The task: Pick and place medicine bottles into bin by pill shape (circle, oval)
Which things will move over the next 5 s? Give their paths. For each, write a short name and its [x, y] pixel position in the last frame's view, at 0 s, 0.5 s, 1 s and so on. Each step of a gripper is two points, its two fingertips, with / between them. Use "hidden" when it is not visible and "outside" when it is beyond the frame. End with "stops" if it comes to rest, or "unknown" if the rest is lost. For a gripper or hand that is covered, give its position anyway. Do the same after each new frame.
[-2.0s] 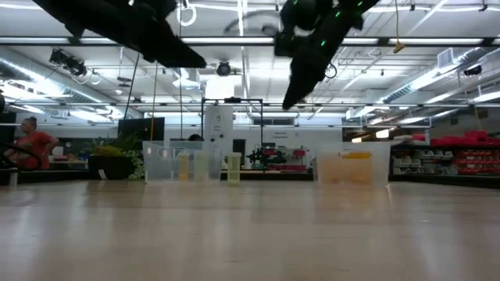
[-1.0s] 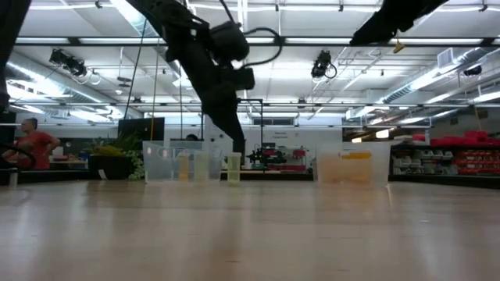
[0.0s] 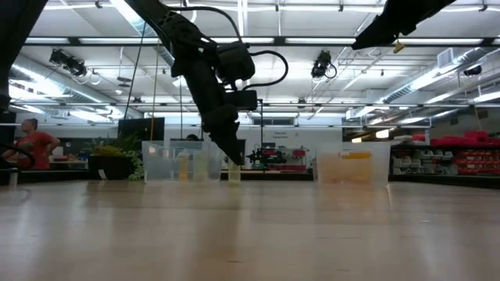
pale yellow medicine bottle: [234, 168] [227, 145] [220, 122] [207, 141] [200, 165] stops
robot's left gripper: [238, 163]/[239, 164] [240, 135]/[240, 134] [223, 117]/[225, 115] [209, 134]/[213, 134] [205, 159]/[209, 160] [205, 162]/[210, 164] [212, 139]/[217, 140] [240, 111]/[241, 110] [219, 96]/[219, 94] [183, 55]/[182, 51] [144, 31]/[140, 26]
robot's right gripper: [357, 41]/[352, 48] [357, 41]/[352, 48] [357, 43]/[353, 51] [356, 45]/[352, 52] [356, 44]/[352, 51] [356, 44]/[352, 51] [360, 27]/[353, 37] [384, 27]/[376, 39] [385, 23]/[378, 37] [387, 42]/[379, 57] [382, 51]/[377, 65]

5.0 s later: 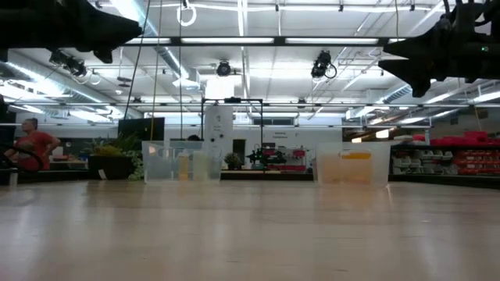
robot's left gripper: [144, 31]/[140, 26] [118, 26]/[115, 23] [108, 28]/[105, 24] stops

